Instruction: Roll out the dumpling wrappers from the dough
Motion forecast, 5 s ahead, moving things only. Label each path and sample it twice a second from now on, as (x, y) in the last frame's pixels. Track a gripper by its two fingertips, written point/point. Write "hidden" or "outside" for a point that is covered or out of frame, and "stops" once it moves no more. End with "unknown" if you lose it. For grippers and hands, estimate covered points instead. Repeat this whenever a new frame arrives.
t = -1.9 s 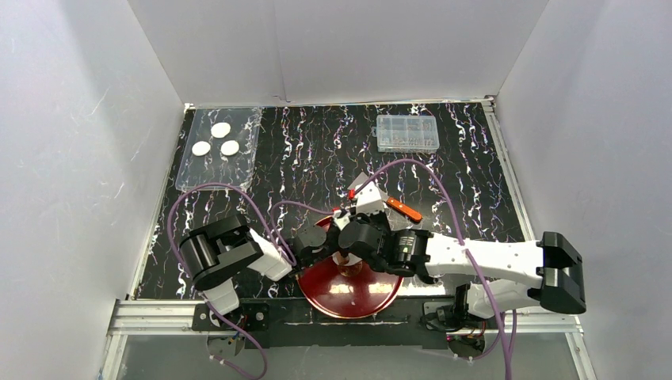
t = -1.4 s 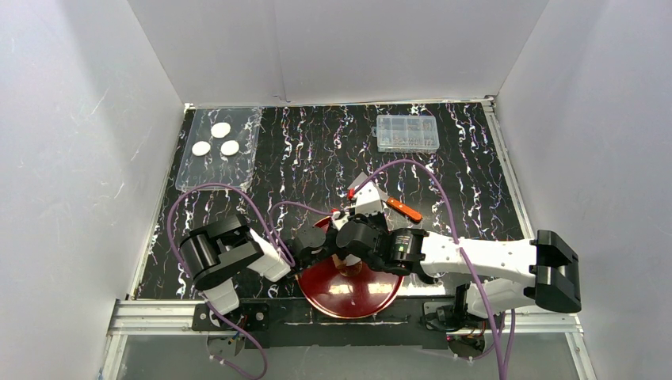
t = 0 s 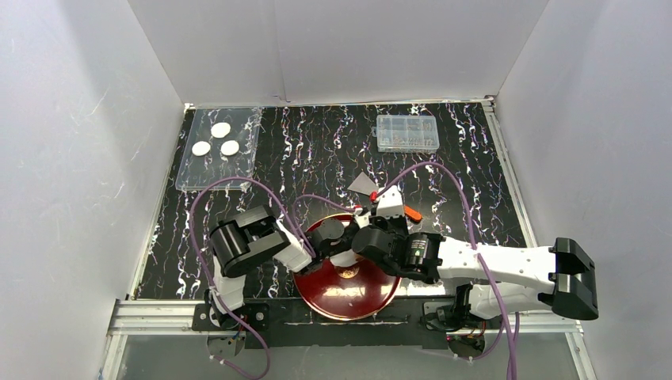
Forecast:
round red plate: (348, 267) (335, 271) stops
right gripper: (354, 237)/(360, 227) (345, 236)/(351, 226) (339, 233)/(345, 223) (347, 232)/(352, 220) (356, 230)/(360, 217) (364, 228)/(366, 215) (360, 226)/(362, 212) (358, 225)/(359, 212) (359, 225)/(360, 213) (363, 227)/(364, 214) (365, 229)/(366, 216)

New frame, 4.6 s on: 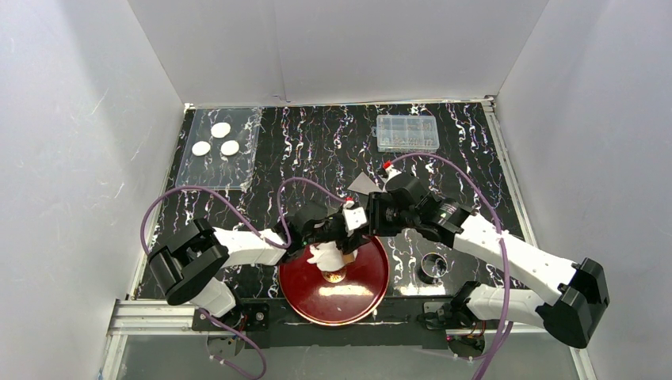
wooden dough roller: (351, 239) (353, 240) (354, 240) (351, 241) (342, 241) (335, 240) (331, 240) (327, 241) (330, 233) stops
left gripper: (356, 228)/(361, 238) (358, 229)/(363, 239) (358, 229)/(363, 239) (354, 230)/(361, 240) (344, 230)/(352, 239) (336, 230)/(344, 238) (333, 230)/(341, 238) (328, 230)/(336, 238) (329, 221)/(337, 230) stops
right gripper: (363, 227)/(364, 214) (365, 229)/(366, 216) (365, 228)/(366, 215) (360, 229)/(360, 217) (350, 231)/(348, 219) (343, 231)/(339, 220) (340, 230)/(336, 219) (335, 229)/(330, 218) (337, 223)/(333, 212) stops

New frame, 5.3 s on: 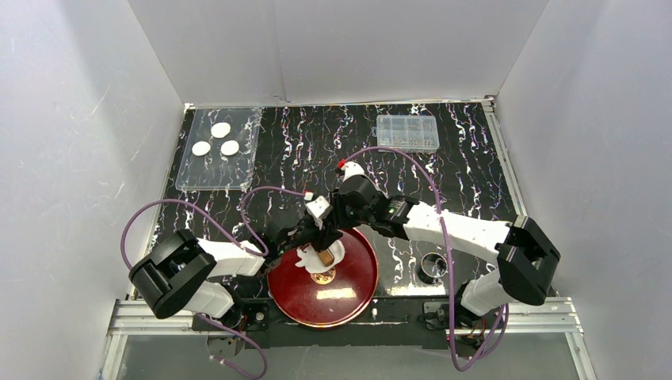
left gripper: (324, 226)/(334, 234) (331, 222)/(339, 231) (332, 224)/(340, 233) (326, 229)/(334, 237) (325, 227)/(334, 235) (327, 227)/(335, 235) (326, 228)/(334, 236) (324, 231)/(332, 239) (324, 234)/(332, 242) (325, 237)/(332, 245) (325, 240)/(333, 248)
right gripper: (334, 225)/(329, 213) (340, 223)/(335, 212) (341, 226)/(336, 214) (335, 230)/(329, 219) (333, 228)/(328, 216) (334, 229)/(330, 217) (334, 232)/(330, 220) (330, 237)/(327, 226) (330, 241)/(328, 230) (330, 244)/(330, 233) (330, 248)/(332, 236)

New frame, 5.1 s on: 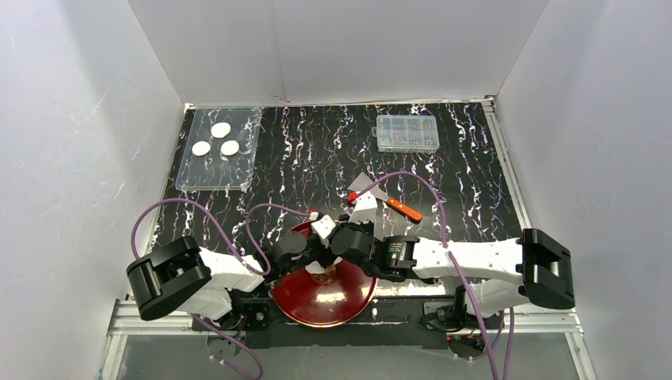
round red plate: (323, 272) (323, 272) (322, 271) (320, 270) (317, 270) (316, 269) (314, 269) stops
wooden dough roller: (328, 249) (330, 246) (328, 246) (322, 245) (318, 243) (315, 243) (312, 244) (305, 244) (311, 243) (315, 241) (309, 241)
left gripper: (326, 240)/(333, 249) (328, 238)/(336, 247) (325, 238)/(332, 247) (318, 235)/(326, 244) (314, 232)/(323, 241) (311, 233)/(319, 241) (307, 233)/(315, 241) stops
right gripper: (330, 249)/(333, 237) (333, 252)/(336, 240) (329, 253)/(332, 241) (321, 249)/(324, 238) (317, 244)/(320, 233) (314, 243)/(317, 232) (311, 243)/(314, 231) stops

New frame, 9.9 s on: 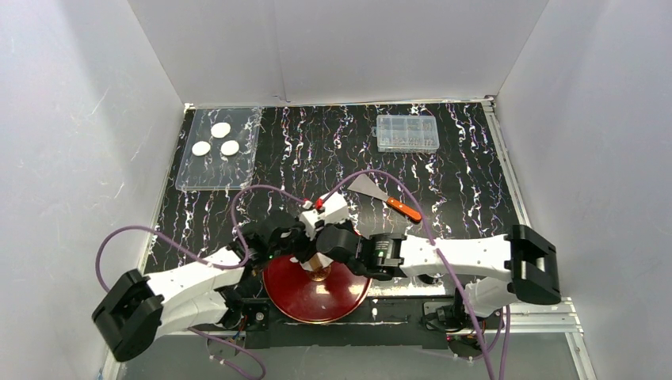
wooden dough roller: (314, 244) (322, 242) (309, 249) (316, 242) (319, 236) (307, 236) (311, 224) (283, 216) (256, 209) (250, 218) (246, 225)
left gripper: (311, 232)/(319, 240) (320, 230)/(327, 239) (302, 237)/(311, 246) (311, 229)/(319, 238) (316, 223)/(324, 232) (302, 225)/(311, 233) (303, 217)/(312, 222) (278, 208)/(288, 212) (254, 199)/(263, 203) (252, 205)/(260, 211) (250, 210)/(258, 216)
right gripper: (315, 247)/(318, 235) (320, 250)/(323, 238) (311, 256)/(314, 245) (311, 264)/(315, 252) (311, 272)/(315, 260) (314, 273)/(316, 260) (360, 247)/(357, 231) (394, 246)/(396, 227) (426, 245)/(434, 224) (428, 257)/(437, 254) (429, 266)/(439, 273)

